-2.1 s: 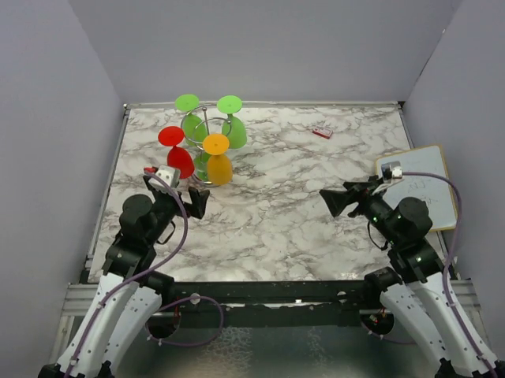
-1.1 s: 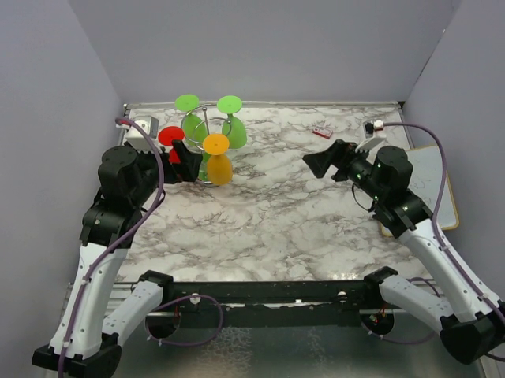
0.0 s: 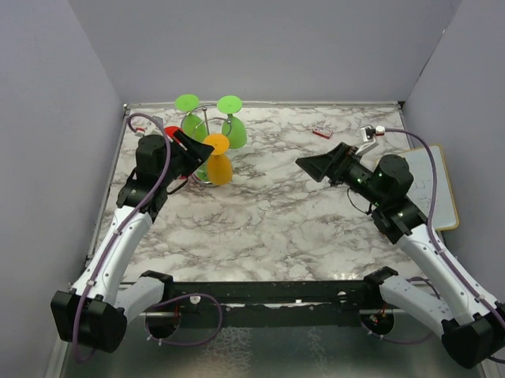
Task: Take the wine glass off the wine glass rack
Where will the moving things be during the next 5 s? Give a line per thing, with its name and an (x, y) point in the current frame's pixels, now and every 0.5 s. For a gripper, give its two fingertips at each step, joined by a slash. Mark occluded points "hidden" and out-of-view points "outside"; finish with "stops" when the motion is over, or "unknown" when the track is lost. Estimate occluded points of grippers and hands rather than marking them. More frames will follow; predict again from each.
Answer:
orange wine glass: (219, 163) (219, 163) (219, 164) (219, 164) (220, 163) (221, 163) (221, 163) (218, 162) (217, 162) (222, 164) (229, 168)
robot's left gripper: (202, 155)/(212, 147) (201, 150)/(208, 143) (204, 146)/(207, 142) (205, 147)/(209, 143) (206, 148)/(210, 144) (208, 147)/(211, 143) (209, 147)/(212, 144) (210, 144)/(211, 143) (212, 144)/(212, 144) (214, 145)/(214, 145) (221, 155)/(221, 155)
robot's right gripper: (298, 159)/(312, 161) (307, 157)/(323, 159) (307, 158)/(323, 160) (307, 158)/(324, 160) (307, 159)/(324, 161) (307, 159)/(324, 161) (308, 159)/(324, 162) stops

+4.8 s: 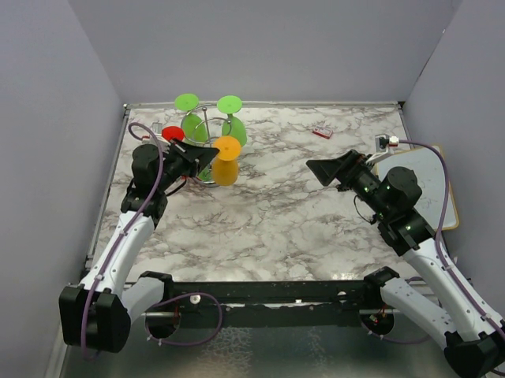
orange wine glass: (226, 165) (234, 172) (247, 187) (259, 194) (266, 195) (272, 199) (278, 204) (283, 205) (284, 188) (322, 176) (341, 160)
robot's left gripper: (217, 149)/(217, 149) (226, 169)/(226, 169) (235, 199)/(235, 199) (240, 211)/(240, 212) (242, 214)/(242, 215) (243, 221)/(243, 221) (245, 224)/(245, 224) (245, 226)/(245, 226) (242, 191)/(245, 221) (205, 162)/(227, 187) (202, 161)/(226, 182)
robot's right gripper: (309, 160)/(326, 163) (303, 169)/(323, 169) (274, 190)/(284, 182) (284, 179)/(284, 173) (296, 181)/(286, 176) (300, 187)/(288, 183) (301, 192)/(291, 191) (297, 192)/(296, 192) (303, 197)/(302, 197) (322, 171)/(323, 170) (336, 161)/(338, 161)

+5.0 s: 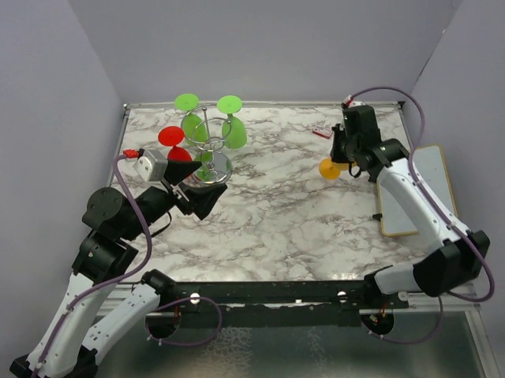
orange wine glass: (341, 160) (335, 152) (340, 149) stops
robot's left gripper: (203, 162)/(226, 183) (207, 163)/(229, 182) (212, 162)/(233, 178) (212, 160)/(234, 176) (213, 160)/(235, 175) (199, 170)/(223, 176) (196, 179)/(220, 179) (191, 181)/(215, 181) (184, 182)/(209, 184) stops
robot's right gripper: (333, 153)/(335, 153) (325, 145)/(326, 145) (329, 143)/(331, 143) (318, 142)/(336, 140) (317, 135)/(340, 133) (294, 145)/(306, 143) (260, 128)/(264, 136) (236, 113)/(239, 124) (231, 107)/(233, 115) (232, 108)/(234, 116) (234, 97)/(240, 109)

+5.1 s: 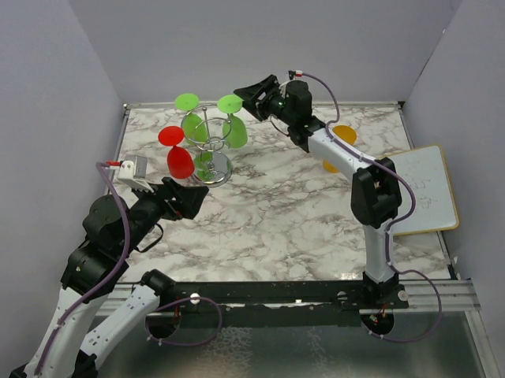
green wine glass: (234, 126) (234, 126) (235, 126) (240, 121) (242, 119) (253, 113) (264, 140) (271, 180) (266, 189) (266, 192) (269, 193)
robot's left gripper: (182, 184)/(207, 186) (183, 184)/(208, 186) (183, 184)/(208, 186) (183, 185)/(208, 187) (184, 185)/(209, 187) (186, 185)/(210, 186) (193, 182)/(217, 184) (230, 189)/(246, 191) (246, 191)/(253, 191) (267, 198)/(273, 200) (274, 202)/(275, 203)
robot's right gripper: (234, 93)/(240, 104) (233, 97)/(236, 101) (234, 99)/(235, 101) (236, 96)/(237, 97) (238, 93)/(239, 94) (252, 83)/(253, 84) (266, 107)/(266, 107) (269, 170)/(269, 170) (270, 185)/(270, 185) (271, 190)/(271, 190) (276, 193)/(275, 193)

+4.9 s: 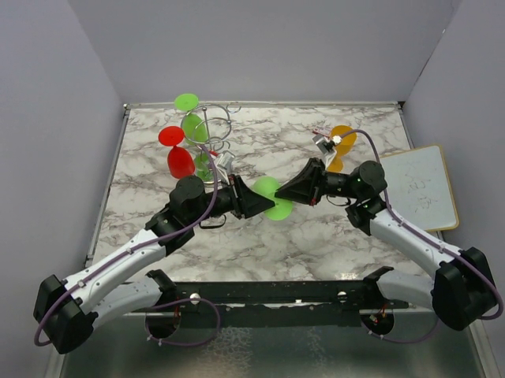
green wine glass: (269, 194) (267, 191) (265, 185) (270, 212) (274, 224) (280, 231) (284, 234) (303, 219) (333, 193) (346, 178) (348, 170)
robot's left gripper: (271, 201)/(274, 202) (275, 204)/(276, 204) (268, 218)/(268, 218) (259, 246)/(259, 247) (260, 259)/(260, 260) (260, 265)/(260, 265) (260, 265)/(260, 266) (257, 234)/(254, 268) (240, 211)/(247, 247) (227, 199)/(242, 233) (228, 198)/(243, 232)
robot's right gripper: (275, 193)/(275, 192) (278, 195)/(278, 189) (291, 184)/(307, 174) (281, 172)/(296, 161) (271, 206)/(277, 204) (278, 220)/(278, 220) (284, 226)/(283, 225) (286, 226)/(286, 226) (327, 187)/(329, 187) (333, 169)/(334, 169) (336, 162)/(341, 163)

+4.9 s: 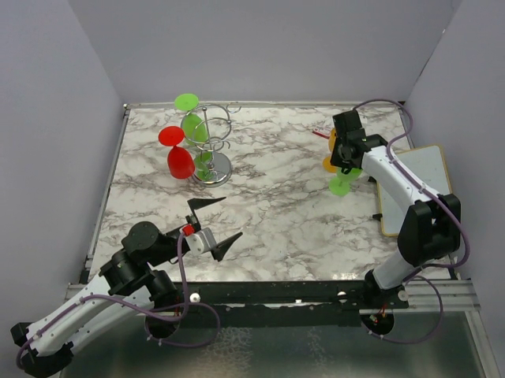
robot's left gripper: (228, 198)/(243, 232) (226, 197)/(242, 231) (234, 194)/(250, 226) (248, 172)/(269, 198) (196, 101)/(227, 108) (134, 143)/(150, 126) (156, 145)/(161, 131) (161, 144)/(163, 136) (163, 142)/(164, 137) (166, 138)/(166, 135) (165, 134)/(165, 134)
robot's right gripper: (338, 163)/(340, 164) (334, 155)/(348, 157) (291, 171)/(307, 162) (274, 197)/(288, 185) (281, 190)/(298, 178) (287, 188)/(307, 174) stops

